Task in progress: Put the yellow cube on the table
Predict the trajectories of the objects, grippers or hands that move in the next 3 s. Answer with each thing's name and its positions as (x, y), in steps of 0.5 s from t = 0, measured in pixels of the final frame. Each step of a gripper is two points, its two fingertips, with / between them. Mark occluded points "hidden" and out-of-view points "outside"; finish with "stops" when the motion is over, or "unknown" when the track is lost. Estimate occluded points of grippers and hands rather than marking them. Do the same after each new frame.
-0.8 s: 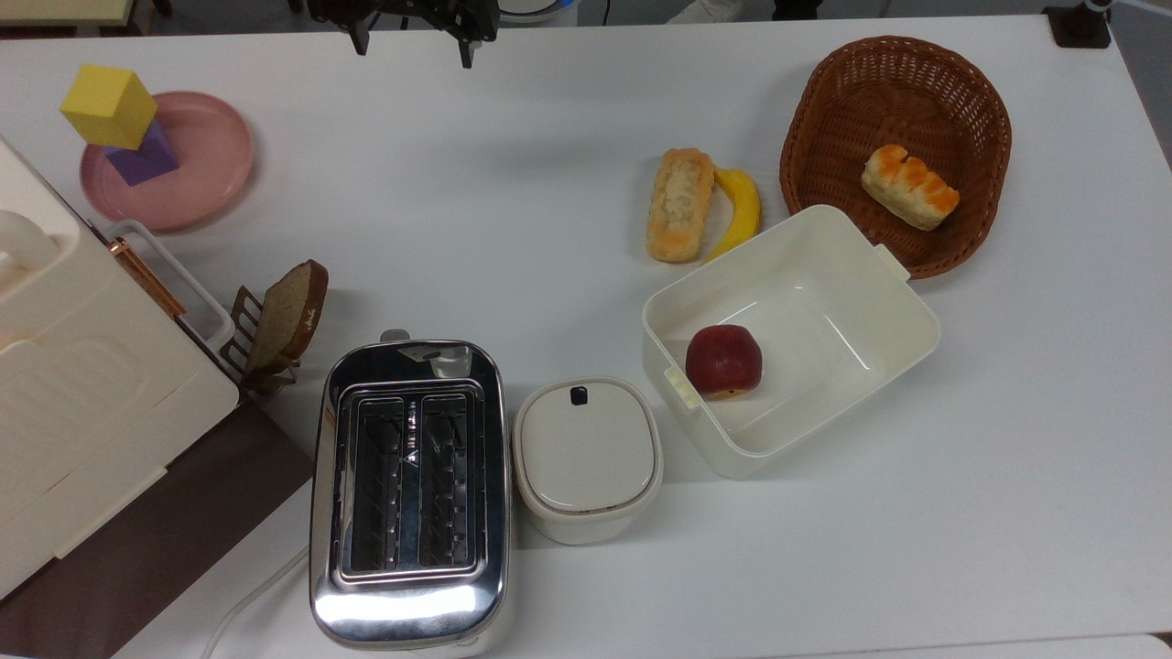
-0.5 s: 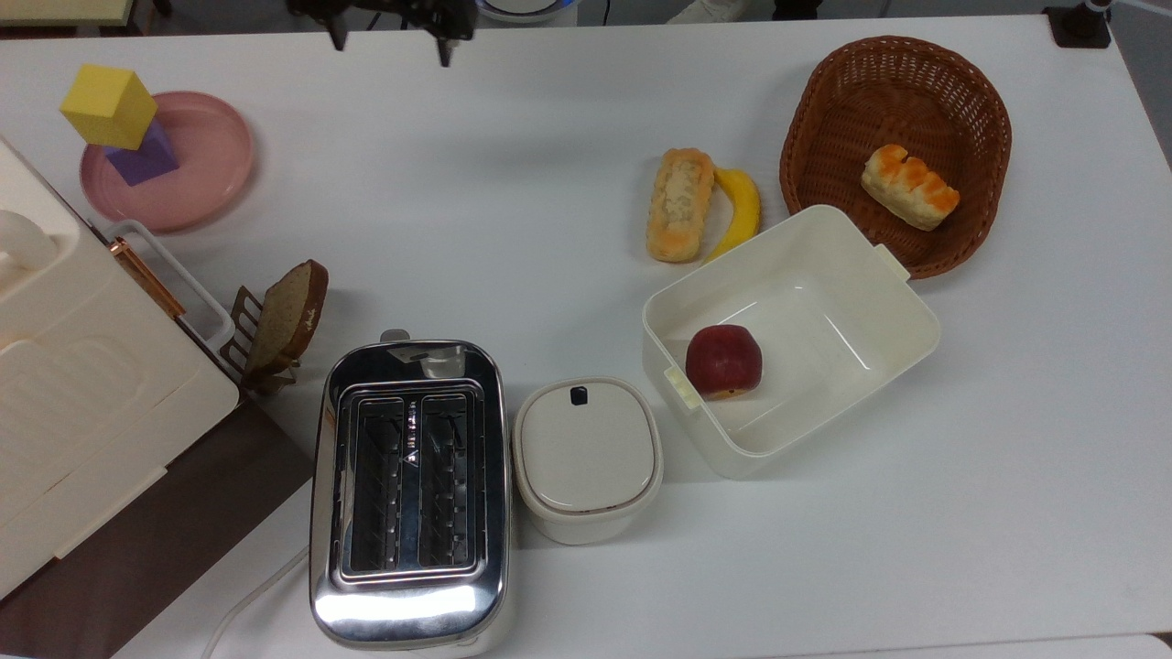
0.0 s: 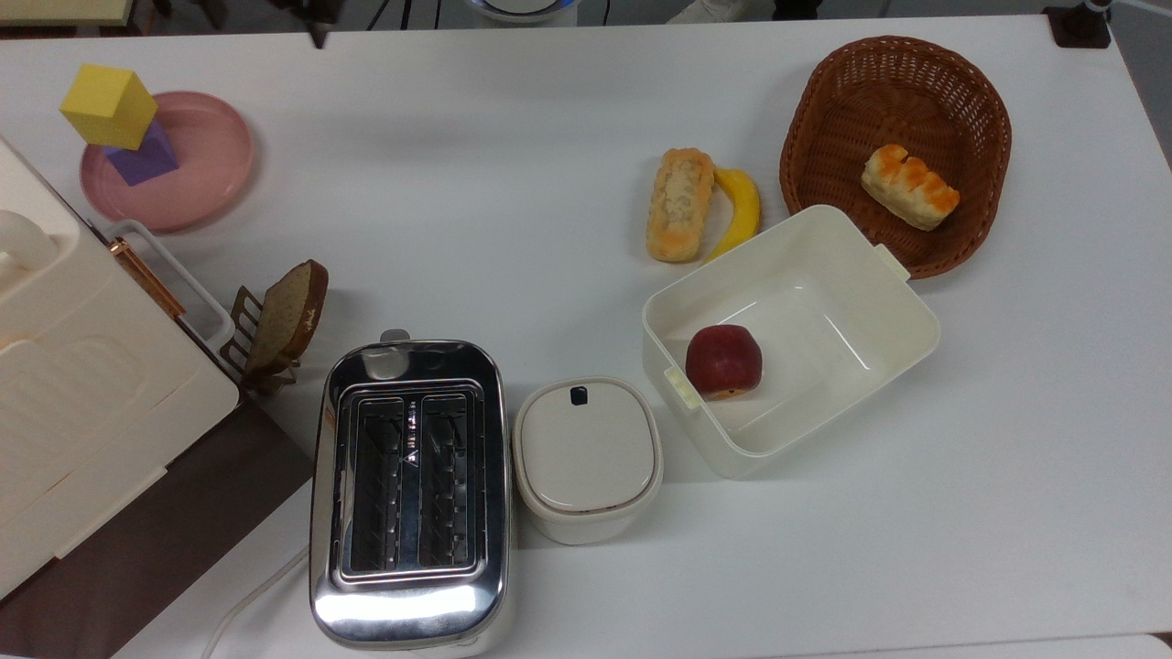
yellow cube: (108, 106) (108, 106) (108, 106) (112, 112) (218, 141) (422, 193) (520, 227)
robot gripper: (218, 27)/(319, 48) (102, 57)/(193, 86) (52, 67)/(139, 97) (70, 88)/(144, 114) (186, 127)/(252, 146) (392, 179)/(455, 190) (480, 205)/(561, 217)

